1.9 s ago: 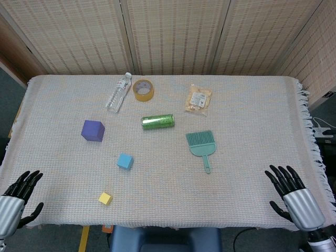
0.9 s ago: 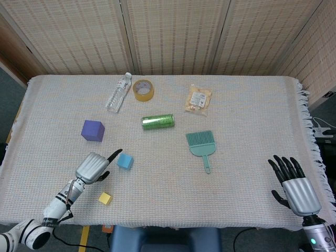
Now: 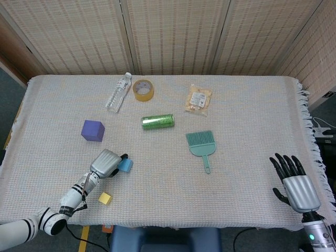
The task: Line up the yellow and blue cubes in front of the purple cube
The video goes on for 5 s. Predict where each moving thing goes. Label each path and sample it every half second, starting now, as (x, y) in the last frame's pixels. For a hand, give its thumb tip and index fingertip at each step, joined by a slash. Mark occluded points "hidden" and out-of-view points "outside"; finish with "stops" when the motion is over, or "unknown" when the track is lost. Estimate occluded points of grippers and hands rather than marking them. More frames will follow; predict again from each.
blue cube: (125, 165) (114, 161) (96, 154) (90, 152) (93, 150) (91, 149) (91, 149) (91, 149) (91, 149) (91, 147) (92, 146)
left hand: (118, 170)/(127, 155) (108, 166)/(116, 151) (91, 160)/(96, 145) (86, 157)/(90, 142) (89, 156)/(93, 141) (86, 155)/(91, 140) (87, 155)/(92, 138) (85, 171)/(93, 153) (85, 176)/(93, 155) (83, 173)/(90, 154) (84, 171)/(91, 152)
right hand: (274, 188)/(270, 158) (273, 190)/(269, 159) (268, 192)/(263, 161) stops

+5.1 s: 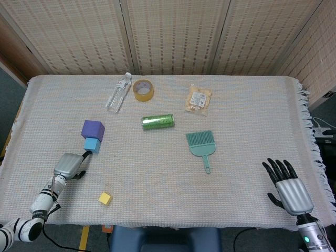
yellow cube: (106, 198) (106, 198) (106, 198) (106, 198) (106, 198) (106, 198) (106, 198) (105, 197) (100, 190) (92, 168) (95, 160)
left hand: (85, 171)/(91, 152) (86, 169)/(92, 151) (83, 171)/(89, 153) (79, 185)/(86, 167) (86, 203)/(96, 184) (93, 207)/(104, 189) (97, 205)/(106, 190) (99, 203)/(107, 190) (96, 195)/(101, 183) (89, 173)/(92, 161) (92, 165)/(95, 153)
right hand: (268, 194)/(263, 163) (269, 194)/(264, 163) (269, 194)/(264, 163) (266, 197)/(259, 167) (265, 201)/(258, 170) (266, 202)/(258, 171) (267, 201)/(259, 170) (267, 200)/(260, 169) (267, 200)/(260, 169) (263, 199)/(255, 168) (262, 197)/(254, 167)

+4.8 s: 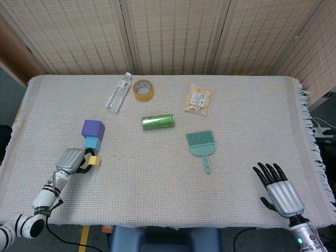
left hand: (91, 165)/(94, 154) (94, 164)/(97, 153) (91, 165)/(94, 154) (89, 166)/(92, 155) (87, 166)/(90, 154) (86, 165)/(89, 153) (82, 168)/(86, 156) (81, 174)/(86, 160) (84, 180)/(89, 164) (86, 182)/(92, 165) (86, 181)/(92, 163)

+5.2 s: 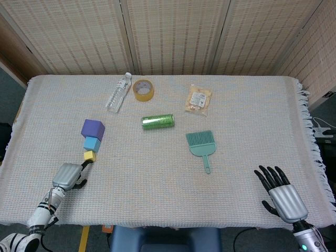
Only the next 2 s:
left hand: (86, 180)/(92, 162) (84, 178)/(90, 159) (83, 175)/(89, 159) (83, 177)/(89, 160) (81, 180)/(86, 165)

